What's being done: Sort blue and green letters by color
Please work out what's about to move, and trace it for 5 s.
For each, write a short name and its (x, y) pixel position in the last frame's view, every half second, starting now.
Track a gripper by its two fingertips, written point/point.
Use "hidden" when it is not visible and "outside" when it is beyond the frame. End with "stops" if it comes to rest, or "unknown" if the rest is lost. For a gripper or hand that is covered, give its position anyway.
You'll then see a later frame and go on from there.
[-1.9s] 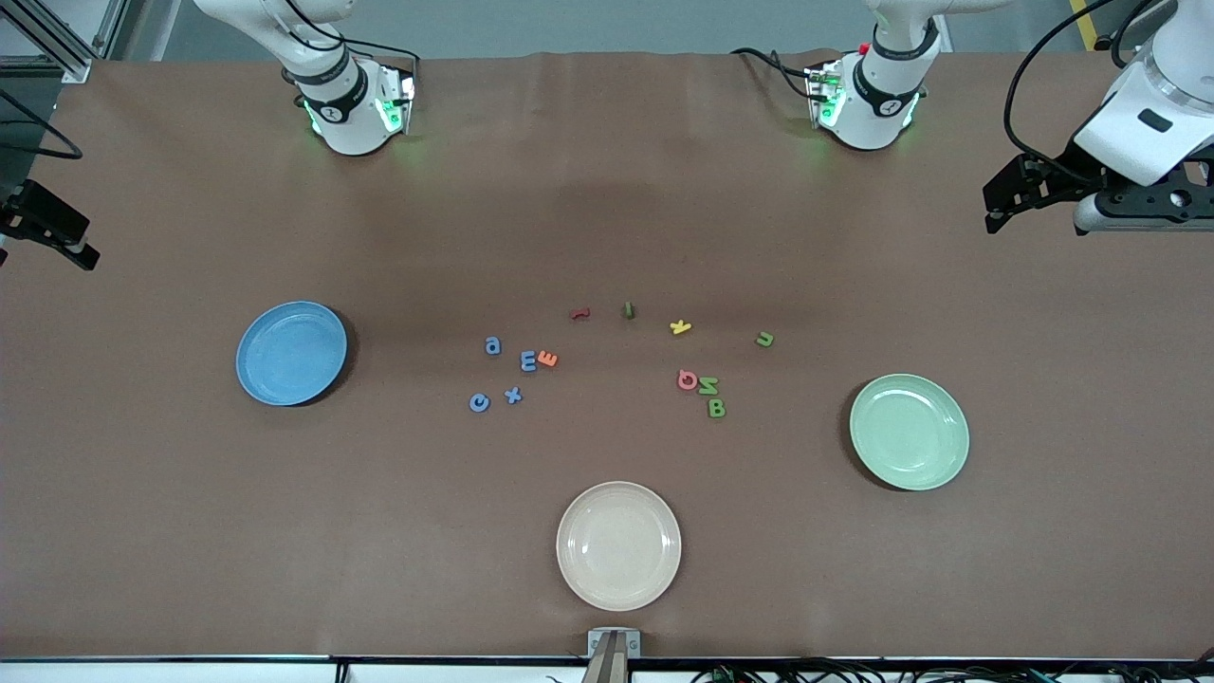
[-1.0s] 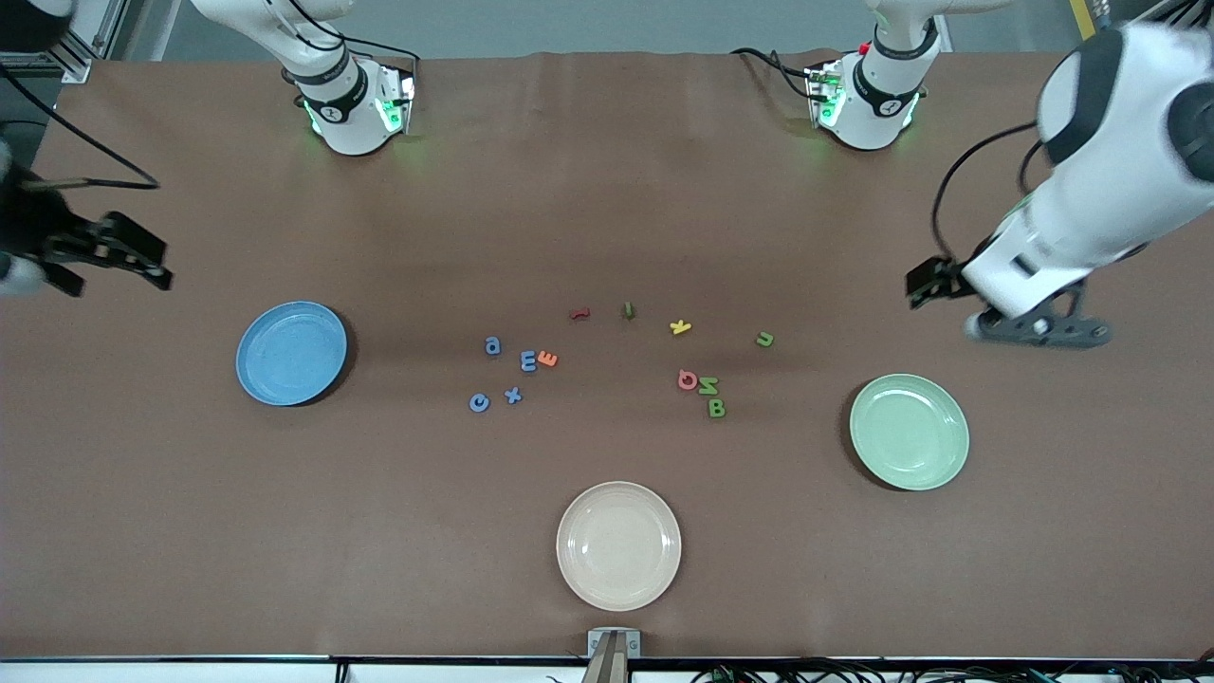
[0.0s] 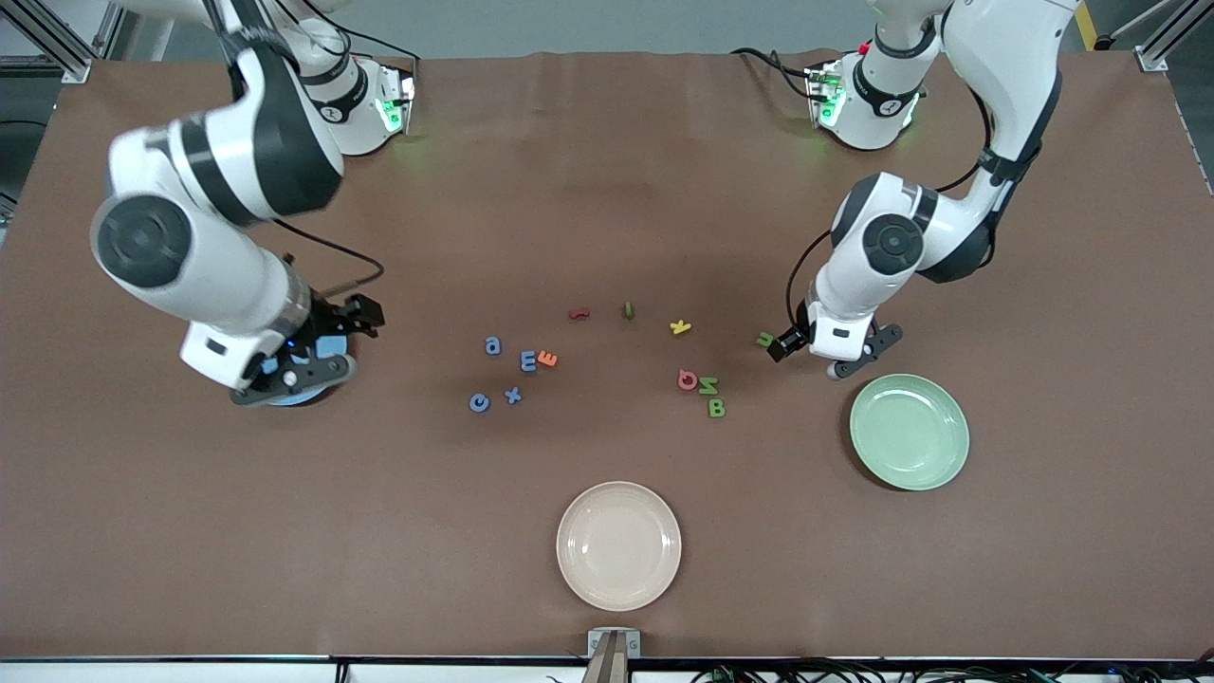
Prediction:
green letter u: (764, 340) (764, 340) hidden hidden hidden hidden hidden hidden (897, 425) stops
robot's left gripper: (777, 356)/(810, 333) (765, 356)/(783, 328) (756, 355)/(771, 329) (761, 349)/(768, 339) (771, 358)/(778, 348) (872, 387)/(884, 378) (890, 431)/(912, 417) (825, 435)/(869, 411) (710, 411)/(750, 393) (702, 408)/(731, 394) (721, 414)/(733, 408)
robot's right gripper: (314, 355)/(377, 336) (412, 386)/(467, 379) (441, 405)/(490, 403) (453, 409)/(499, 406) (460, 409)/(499, 407) (468, 410)/(493, 408) (473, 409)/(491, 408) (434, 402)/(453, 401) (328, 384)/(347, 380) (279, 374)/(297, 370) (276, 362)/(294, 357)

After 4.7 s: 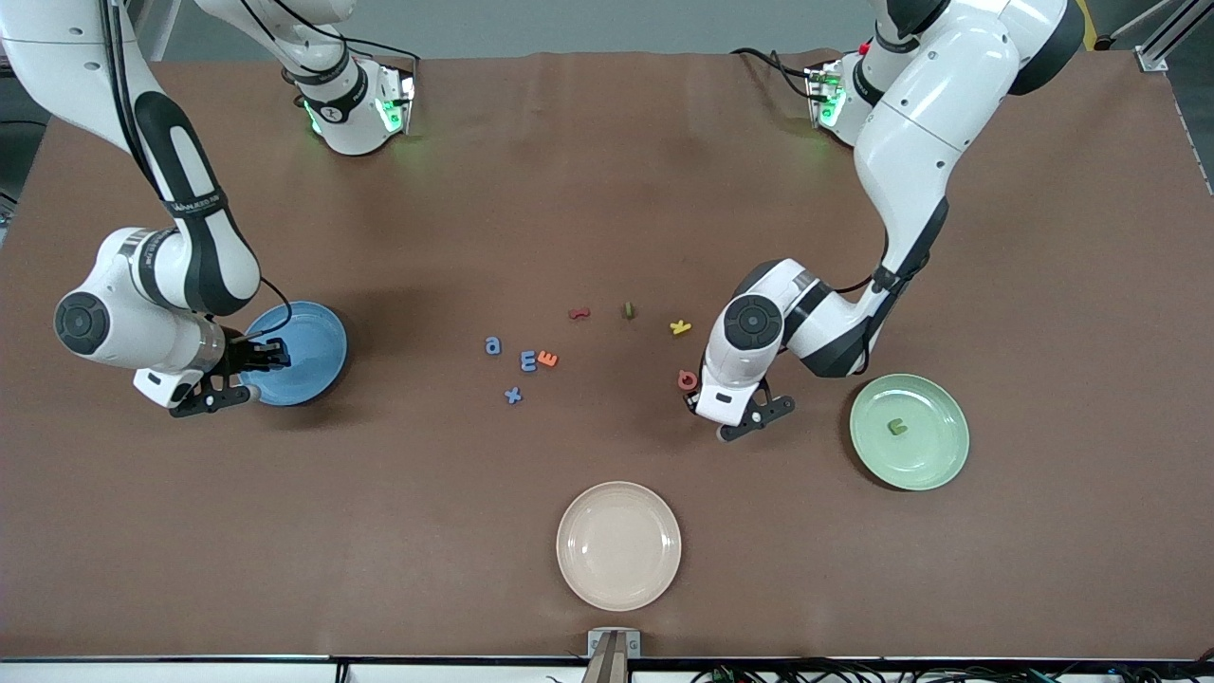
robot's left gripper: (704, 408)/(728, 396) (754, 432)/(765, 426) (868, 437)/(881, 430) (924, 418)/(939, 411) (884, 427)/(922, 408) (746, 405)/(783, 373) (728, 401)/(743, 358) (715, 397)/(725, 352) (708, 398)/(717, 354) (706, 393)/(713, 365) (721, 404)/(725, 388)
robot's right gripper: (275, 370)/(292, 366) (275, 358)/(294, 354) (274, 362)/(318, 352) (352, 368)/(401, 364) (439, 391)/(488, 389) (473, 403)/(520, 404) (492, 402)/(538, 402) (500, 404)/(532, 404) (504, 403)/(531, 404) (501, 396)/(529, 397) (502, 393)/(527, 394)

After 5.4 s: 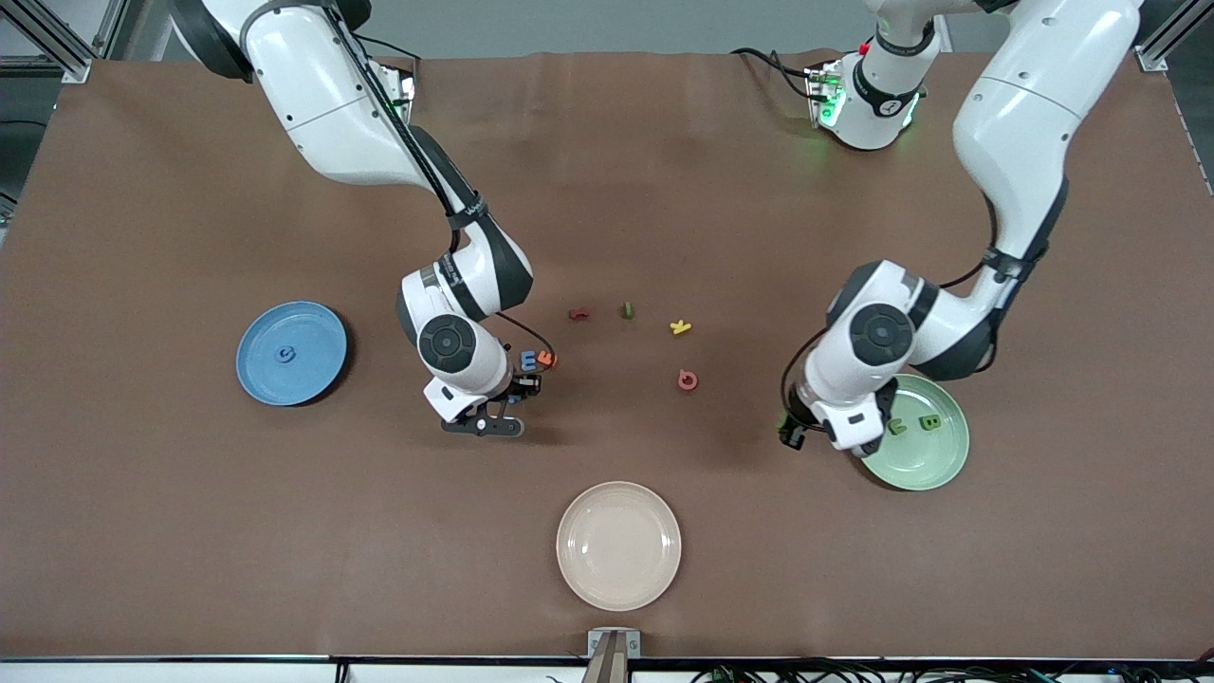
green letter N: (791, 421) hidden hidden hidden (882, 433) (881, 431) (879, 430) (878, 429) hidden (878, 429) (878, 429)
robot's left gripper: (786, 433)/(792, 416) (845, 440)/(856, 426) (872, 441)/(884, 427) (882, 440)/(895, 428) (884, 439)/(898, 428) (889, 438)/(903, 428) (884, 432)/(898, 422) (881, 435)/(899, 421) (836, 429)/(881, 403) (758, 393)/(801, 366) (648, 362)/(684, 341)
robot's right gripper: (503, 393)/(527, 394) (503, 394)/(527, 395) (500, 399)/(524, 401) (502, 399)/(525, 401) (504, 398)/(527, 400) (507, 400)/(524, 401) (507, 404)/(520, 406) (461, 408)/(476, 409) (342, 389)/(356, 388) (291, 377)/(305, 374) (300, 364)/(315, 361)

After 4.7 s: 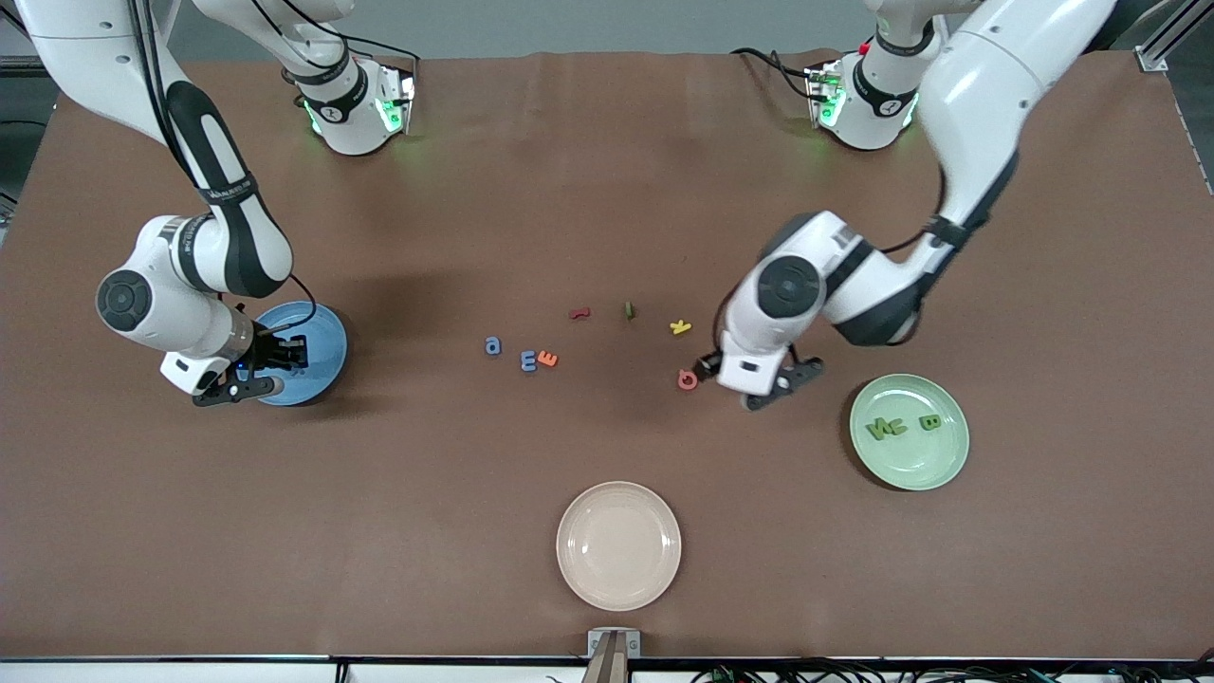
robot's left gripper: (707, 372)/(749, 347) (633, 345)/(664, 329) (619, 327)/(646, 314) (621, 317)/(640, 308) (622, 312)/(636, 305) (631, 324)/(635, 322) (695, 370)/(700, 367) (785, 413)/(790, 411) (867, 420)/(872, 418) (932, 417)/(938, 416) (945, 415)/(951, 413)
robot's right gripper: (296, 369)/(309, 366) (307, 365)/(335, 359) (346, 357)/(390, 352) (425, 343)/(473, 346) (462, 352)/(506, 358) (478, 352)/(510, 356) (486, 353)/(505, 356) (489, 354)/(502, 356) (451, 360)/(465, 361) (340, 379)/(355, 377) (304, 360)/(318, 357)

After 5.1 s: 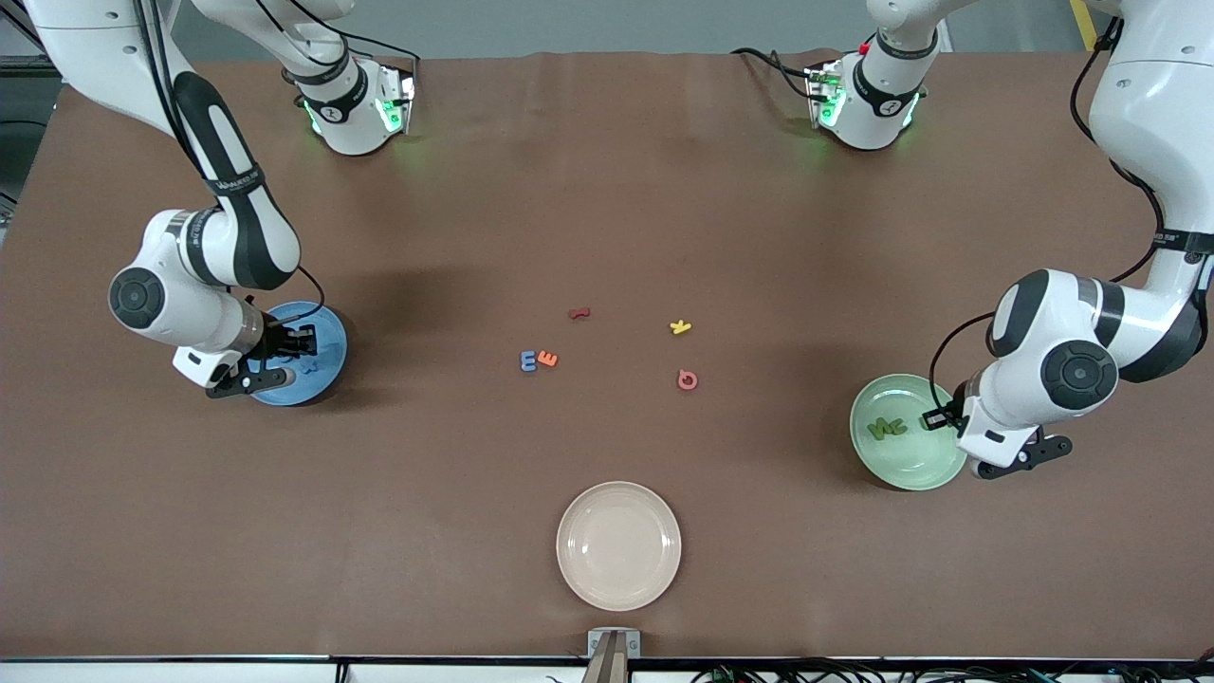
robot's left gripper: (944, 416)/(949, 414) (938, 417)/(944, 415) (921, 406)/(930, 404) (900, 401)/(940, 392) (966, 404)/(1033, 387) (1045, 314)/(1124, 292) (1025, 290)/(1109, 277) (1057, 256)/(1140, 245) (1048, 253)/(1131, 242) (1028, 252)/(1110, 244) (1025, 252)/(1107, 245)
robot's right gripper: (304, 358)/(318, 354) (306, 351)/(323, 347) (305, 355)/(351, 346) (414, 347)/(461, 350) (488, 339)/(526, 364) (519, 333)/(538, 374) (527, 336)/(546, 376) (531, 347)/(545, 376) (533, 354)/(542, 373) (521, 360)/(532, 379) (447, 372)/(462, 386)

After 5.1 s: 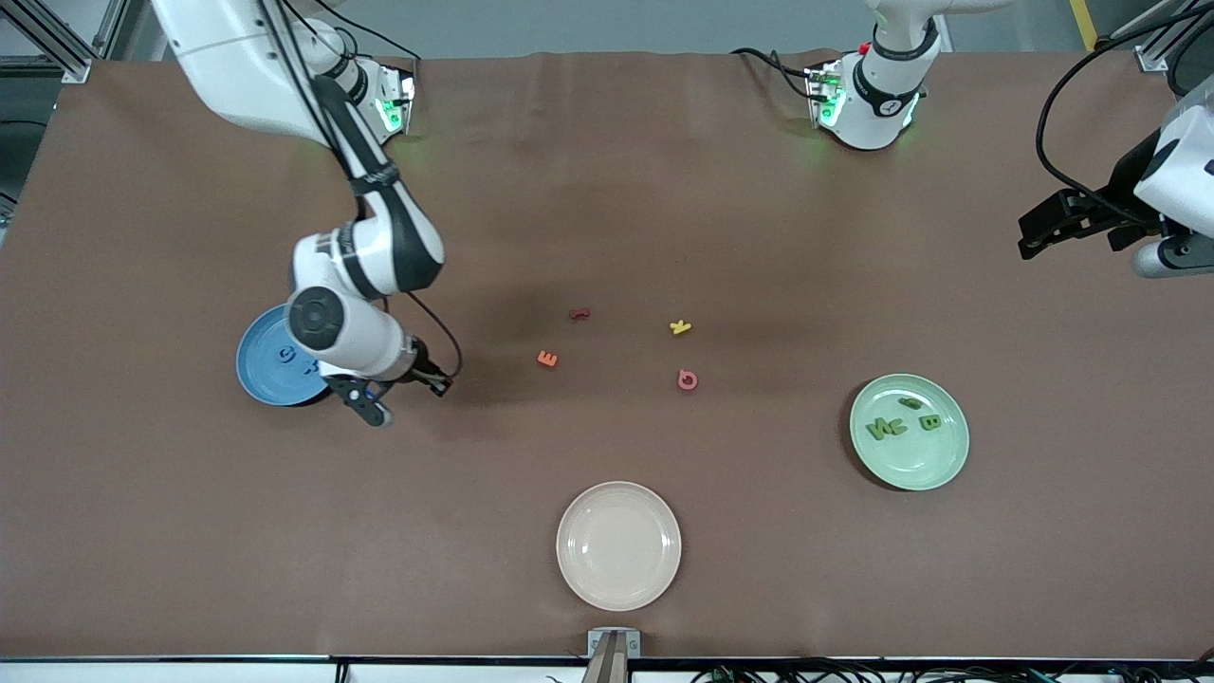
robot's right gripper: (429, 370)/(445, 383) (350, 351)/(369, 357) (292, 350)/(311, 353) (277, 340)/(296, 341) (276, 335)/(308, 336) (232, 307)/(281, 304) (90, 272)/(158, 267) (56, 268)/(131, 263) (43, 269)/(121, 263) stops

